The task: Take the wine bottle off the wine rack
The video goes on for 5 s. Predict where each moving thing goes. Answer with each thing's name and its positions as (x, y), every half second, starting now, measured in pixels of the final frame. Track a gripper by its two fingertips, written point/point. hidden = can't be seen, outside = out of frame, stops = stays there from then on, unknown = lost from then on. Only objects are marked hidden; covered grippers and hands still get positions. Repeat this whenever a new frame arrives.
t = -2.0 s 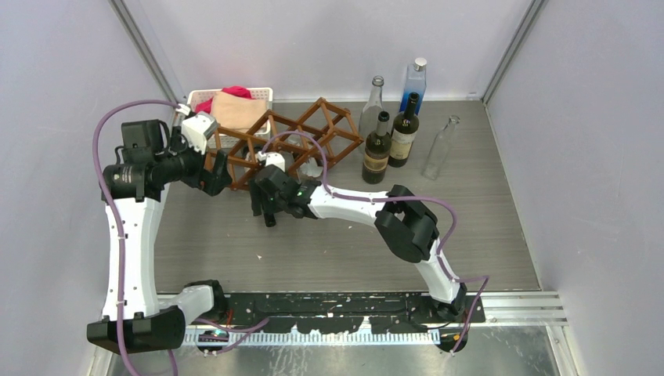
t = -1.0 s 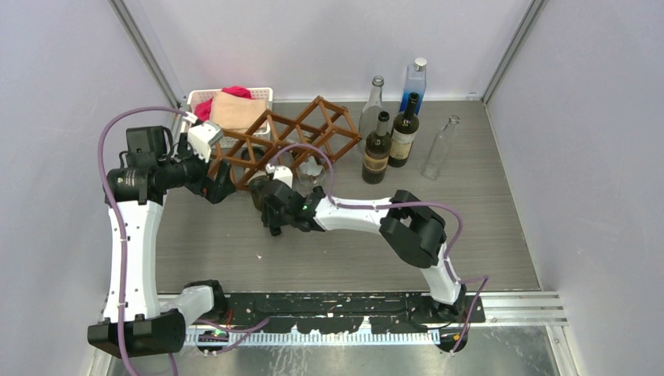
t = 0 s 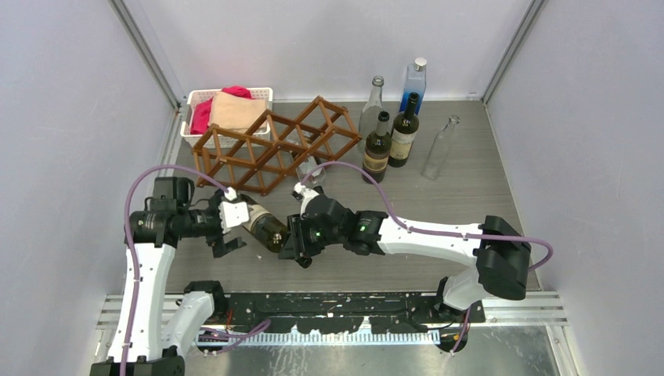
dark wine bottle with cream label: (270, 231) (269, 244) (269, 243) (269, 229) (263, 217) (262, 213) (329, 210) (393, 185) (410, 174) (410, 166) (409, 165)
robot's left gripper: (241, 209)/(247, 243) (252, 218)/(249, 253) (254, 221)/(251, 249) (256, 207)/(264, 234) (266, 205)/(277, 228) (268, 210)/(278, 232) (249, 185)/(267, 209) (233, 184)/(256, 206) stops
robot's right gripper: (281, 255)/(289, 252) (282, 261)/(290, 257) (280, 262)/(287, 258) (283, 210)/(306, 197) (272, 187)/(298, 176) (267, 166)/(276, 164) (312, 178)/(323, 174) (386, 152)/(399, 150) (412, 137)/(424, 138) stops

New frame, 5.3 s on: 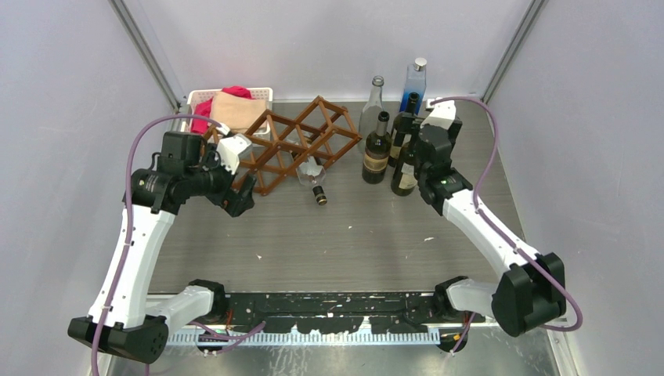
clear square bottle with black cap: (310, 171) (310, 171) (310, 171) (310, 171) (309, 172) (309, 175) (316, 190) (316, 203) (306, 218) (295, 234) (295, 235)
robot's left gripper: (229, 182)/(253, 203) (231, 177)/(256, 196) (231, 176)/(255, 195) (230, 176)/(254, 197) (230, 177)/(254, 198) (236, 185)/(257, 208) (239, 185)/(259, 210) (245, 190)/(261, 217) (267, 205)/(269, 241) (278, 221)/(279, 255) (283, 228)/(282, 251)
robot's right gripper: (407, 126)/(439, 131) (369, 109)/(402, 112) (309, 186)/(334, 183) (308, 192)/(328, 189) (309, 189)/(319, 188) (312, 199)/(321, 198) (323, 218)/(331, 217) (328, 227)/(336, 226) (330, 247)/(337, 245) (304, 244)/(312, 241) (300, 248)/(308, 244)

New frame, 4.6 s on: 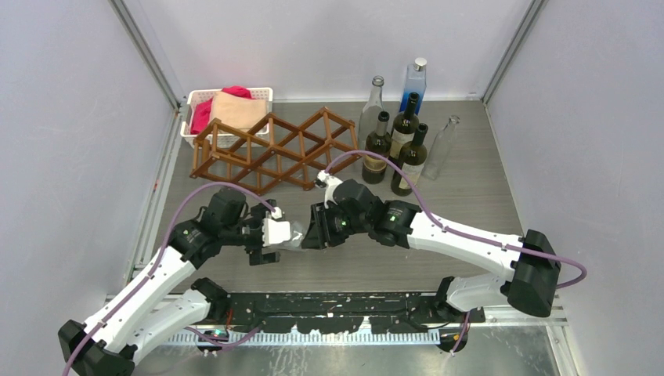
clear square bottle with black cap: (295, 235) (294, 234) (292, 231) (309, 234) (326, 237) (342, 238) (353, 222) (364, 206) (372, 194) stops
robot's left gripper: (278, 219)/(280, 253) (283, 229)/(282, 252) (284, 223)/(288, 246) (295, 212)/(302, 232) (297, 219)/(303, 239) (274, 198)/(288, 222) (235, 173)/(257, 190) (228, 159)/(253, 173) (228, 166)/(253, 181) (228, 168)/(253, 183) (235, 193)/(258, 208)
robot's right gripper: (303, 244)/(311, 242) (300, 248)/(308, 244) (302, 234)/(322, 221) (305, 209)/(327, 197) (292, 182)/(300, 178) (331, 194)/(341, 189) (373, 172)/(384, 169) (375, 157)/(386, 155) (369, 158)/(380, 157) (362, 147)/(396, 146) (422, 175)/(455, 185)

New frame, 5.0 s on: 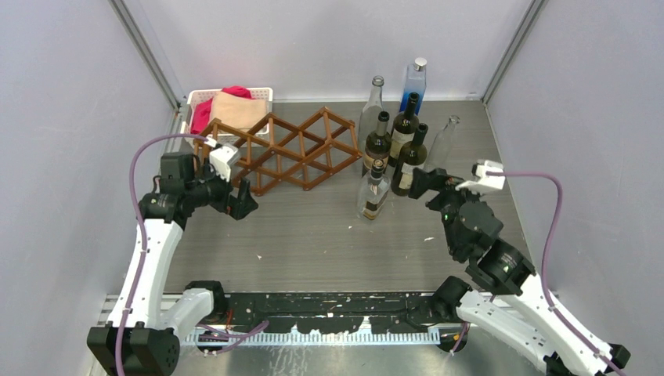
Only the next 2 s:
robot's left gripper: (234, 189)/(257, 204) (240, 201)/(263, 214) (243, 201)/(266, 212) (236, 188)/(261, 198) (235, 186)/(261, 193)
robot's right gripper: (414, 168)/(447, 175) (449, 195)/(480, 213) (458, 193)/(484, 213) (452, 189)/(477, 207) (449, 185)/(474, 201)

